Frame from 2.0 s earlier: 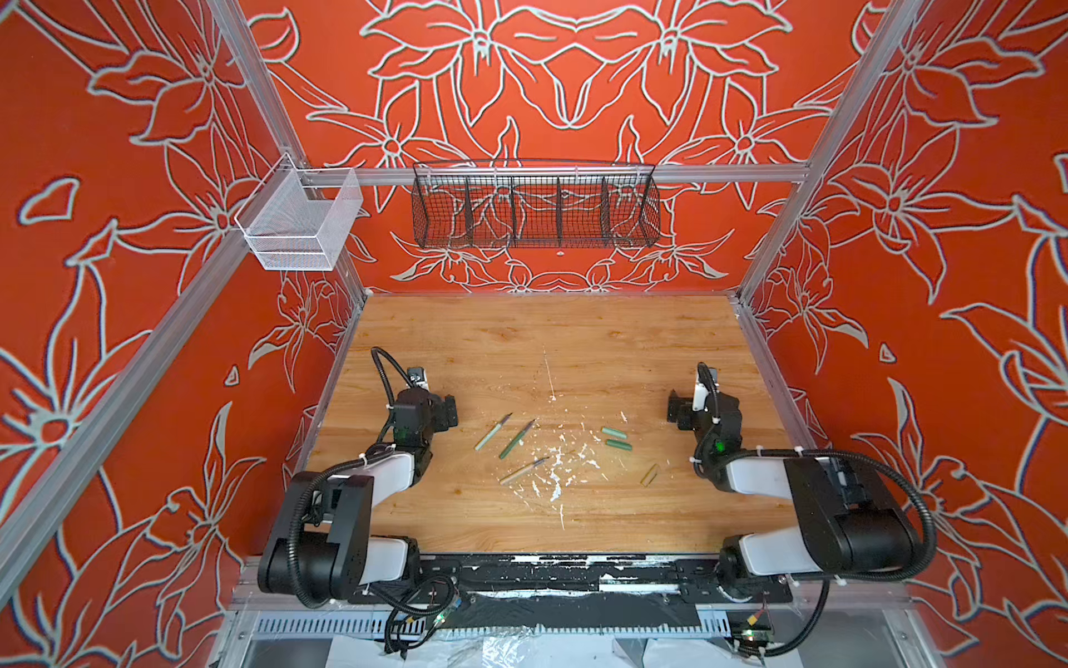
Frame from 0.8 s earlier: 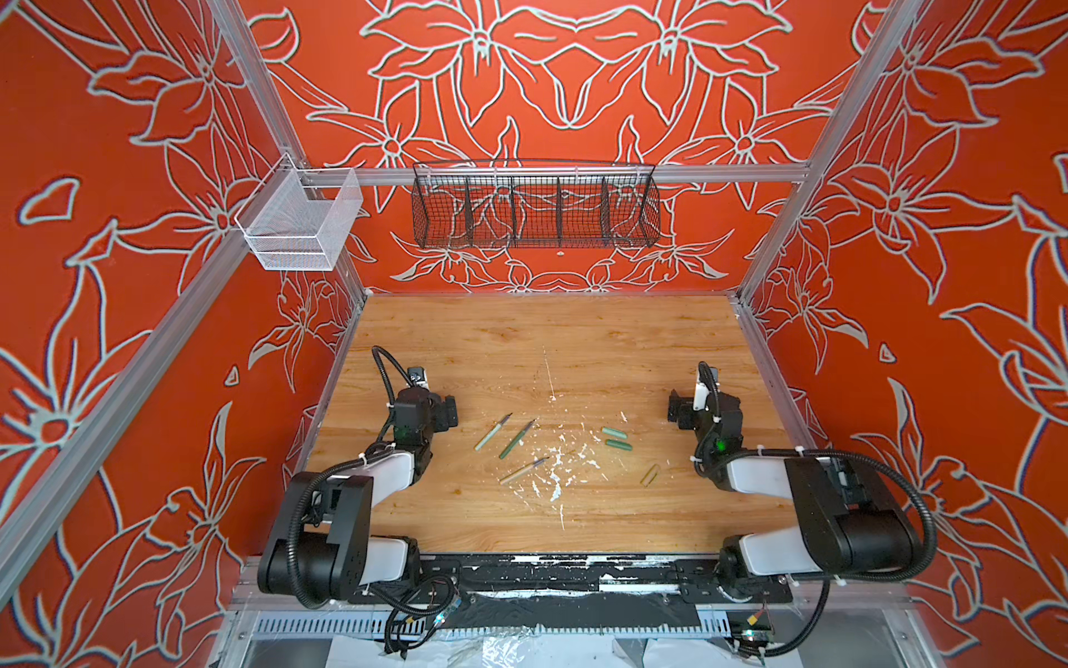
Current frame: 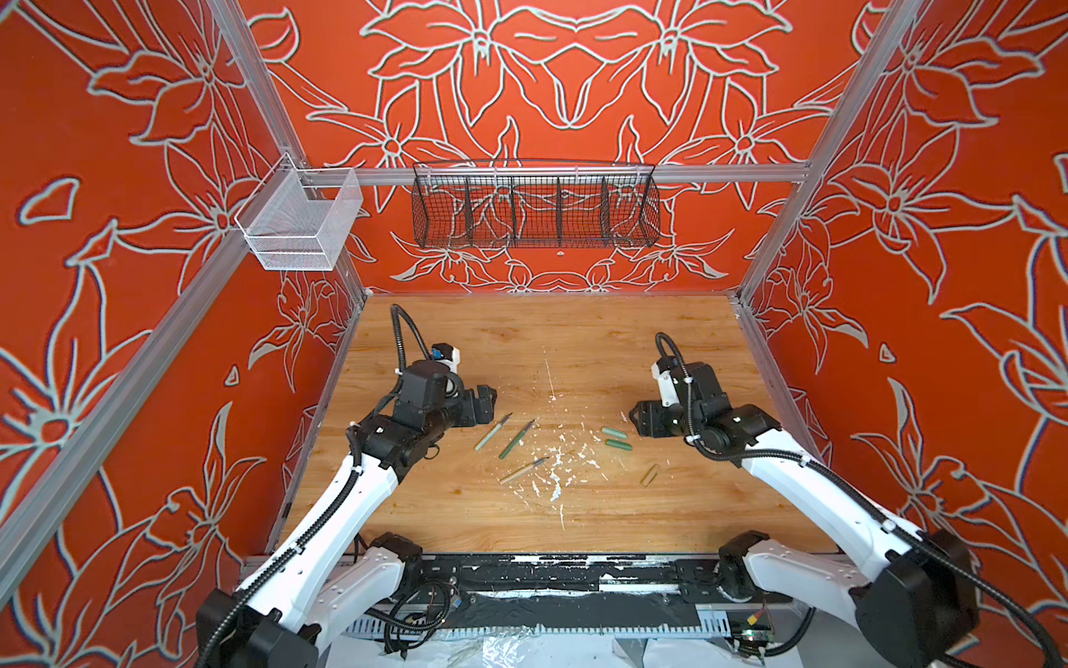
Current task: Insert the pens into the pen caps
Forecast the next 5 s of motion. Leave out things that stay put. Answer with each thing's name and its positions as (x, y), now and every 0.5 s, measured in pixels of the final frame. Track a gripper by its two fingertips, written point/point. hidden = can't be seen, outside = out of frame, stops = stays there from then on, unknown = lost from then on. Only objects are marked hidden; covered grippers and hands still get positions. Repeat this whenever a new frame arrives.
robot's left gripper: (453, 396)/(493, 393) (484, 443)/(525, 452) (482, 443)/(523, 450) (480, 444)/(521, 451) (480, 446)/(520, 453) (479, 447)/(520, 453) (480, 451)/(520, 458) (483, 457)/(523, 466) (488, 473)/(528, 484) stops
robot's right gripper: (632, 413)/(661, 412) (651, 456)/(673, 461) (649, 468)/(667, 473) (643, 474)/(660, 477) (636, 470)/(652, 472) (639, 475)/(654, 475) (637, 476)/(651, 475) stops

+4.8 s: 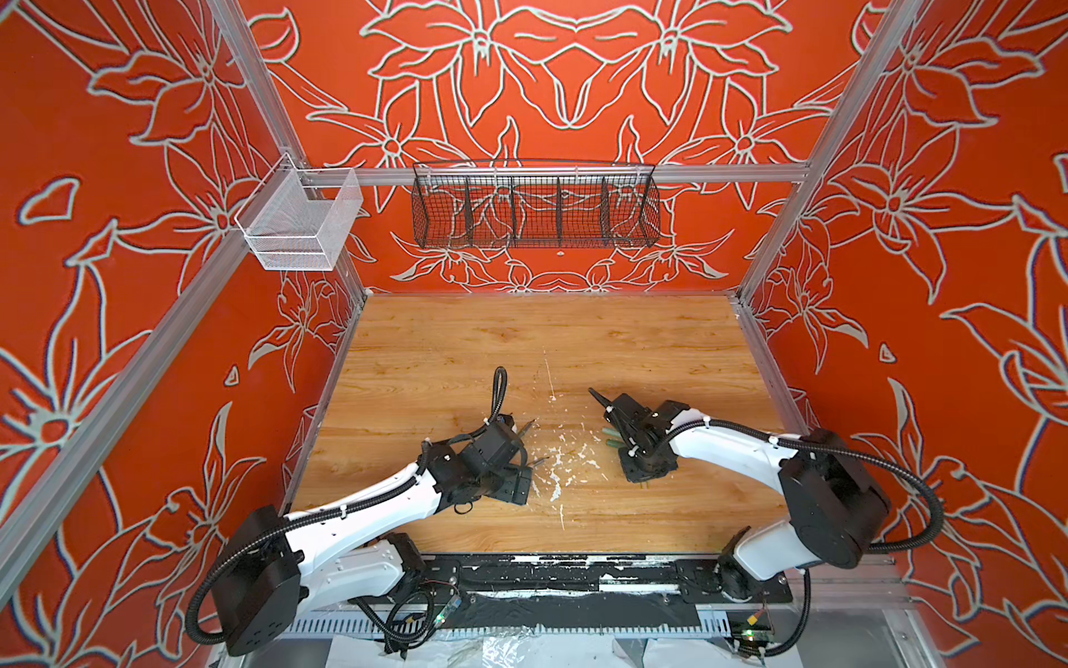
tan pen: (524, 469) (524, 469) (524, 469) (524, 469) hidden hidden hidden hidden (559, 414) (566, 406) (580, 399)
robot's left gripper: (489, 472)/(529, 483) (489, 472)/(529, 482) (488, 472)/(528, 483) (497, 473)/(532, 486) (509, 473)/(536, 486) (525, 484)/(542, 490) (521, 491)/(535, 496) (527, 494)/(529, 495) (540, 471)/(542, 472) (557, 423)/(558, 424) (583, 416)/(585, 417)
robot's right gripper: (638, 473)/(646, 471) (638, 473)/(646, 470) (640, 472)/(646, 470) (633, 450)/(638, 449) (629, 444)/(634, 443) (626, 443)/(632, 442) (624, 442)/(630, 442) (625, 443)/(630, 442) (623, 427)/(628, 427) (624, 377)/(629, 377) (613, 346)/(618, 344)

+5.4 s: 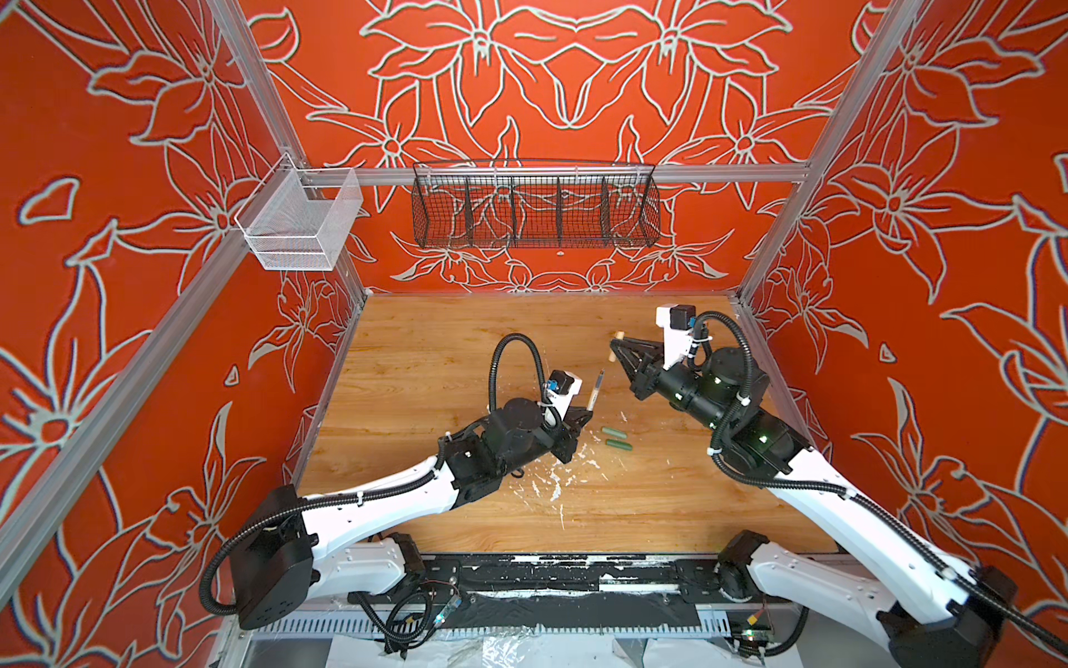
tan pen cap: (616, 346) (607, 349) (607, 351) (607, 353) (605, 355) (603, 357) (601, 360) (600, 362) (599, 365) (600, 363) (602, 357)
robot's right gripper: (612, 342)/(616, 340) (604, 344)/(608, 343) (605, 347)/(609, 346) (604, 348)/(608, 347) (603, 352)/(607, 351) (601, 353)/(605, 351) (597, 356)/(600, 355) (597, 359)/(600, 357) (596, 362)/(600, 361) (596, 364)/(600, 362) (598, 376)/(613, 366)

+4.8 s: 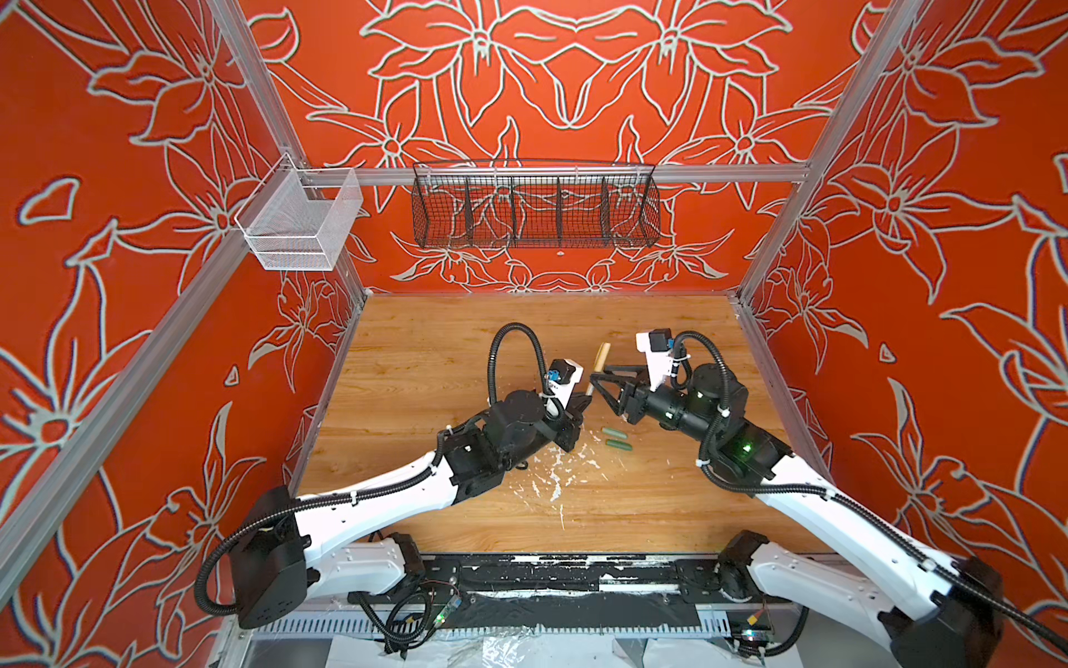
robot's right gripper: (591, 376)/(604, 369) (594, 375)/(607, 367) (585, 376)/(593, 371) (589, 373)/(592, 372) (589, 375)/(592, 373) (583, 380)/(586, 378) (580, 381)/(583, 378) (584, 381)/(586, 379) (581, 382)/(584, 379) (617, 363)/(629, 356) (606, 365)/(616, 360)

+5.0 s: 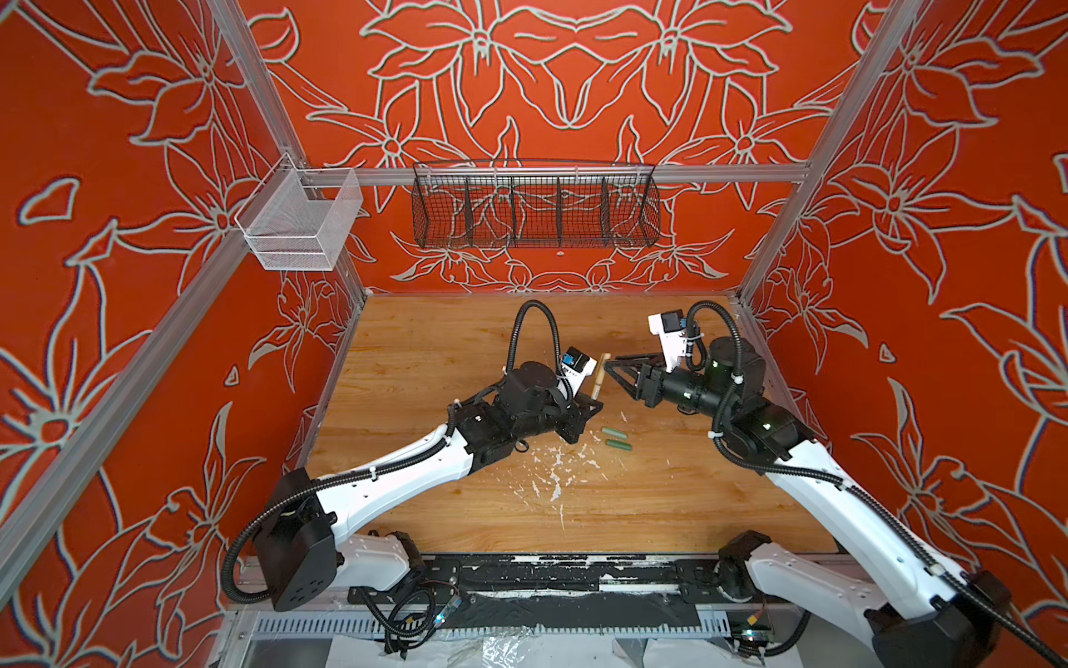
tan pen: (596, 389) (596, 394) (601, 381) (605, 375) (606, 372) (607, 372) (605, 383) (607, 410) (608, 412) (610, 409) (615, 404)
tan pen cap: (602, 367) (602, 374) (607, 362) (610, 355) (611, 352) (612, 352) (615, 360) (616, 390) stops
robot's left gripper: (598, 404)/(600, 406) (599, 406)/(602, 407) (602, 390)/(604, 392) (609, 377)/(611, 378) (607, 376)/(609, 378) (610, 375)/(612, 376) (612, 377)/(614, 378) (578, 361)/(594, 368) (591, 416)/(608, 428) (603, 420)/(611, 426) (616, 415)/(618, 416)
robot's right gripper: (606, 365)/(615, 360) (601, 360)/(605, 359) (606, 349)/(609, 348) (612, 339)/(616, 338) (610, 339)/(614, 339) (611, 342)/(615, 341) (616, 344)/(619, 345) (617, 381)/(621, 382) (616, 381)/(620, 381) (618, 379)/(622, 380) (622, 373)/(626, 374)

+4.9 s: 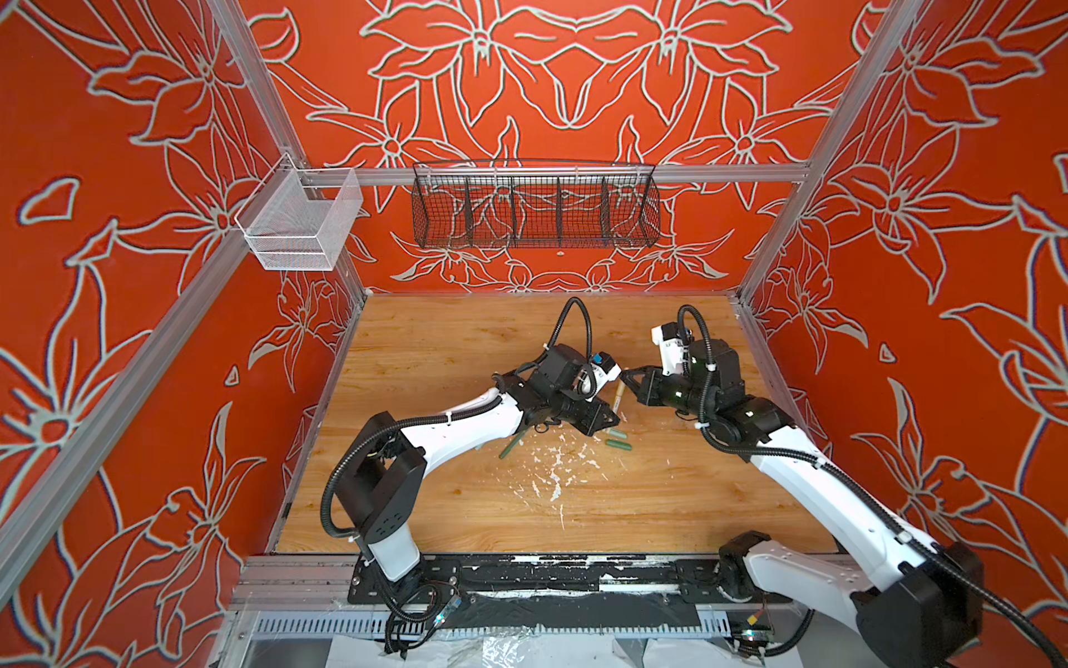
tan pen: (616, 406) (614, 401) (614, 396) (605, 352) (601, 356) (606, 378) (610, 378) (615, 376) (639, 359) (660, 381) (664, 400)
tan pen cap: (621, 387) (619, 382) (618, 376) (607, 332) (601, 336) (607, 355) (612, 354) (619, 353) (642, 333) hidden hidden
robot's left gripper: (614, 418)/(615, 419) (611, 410)/(613, 411) (615, 404)/(616, 405) (599, 347)/(601, 348) (598, 375)/(600, 375) (611, 398)/(612, 399) (615, 397)/(616, 398) (613, 395)/(619, 400) (575, 388)/(606, 406) (481, 438)/(522, 440) (461, 428)/(504, 429)
robot's right gripper: (621, 375)/(624, 376) (620, 374)/(624, 374) (619, 367)/(623, 367) (600, 412)/(600, 412) (620, 390)/(633, 388) (608, 377)/(620, 374) (603, 374)/(611, 372) (605, 373)/(608, 372) (631, 340)/(636, 340) (656, 374)/(661, 374) (658, 390)/(663, 391)

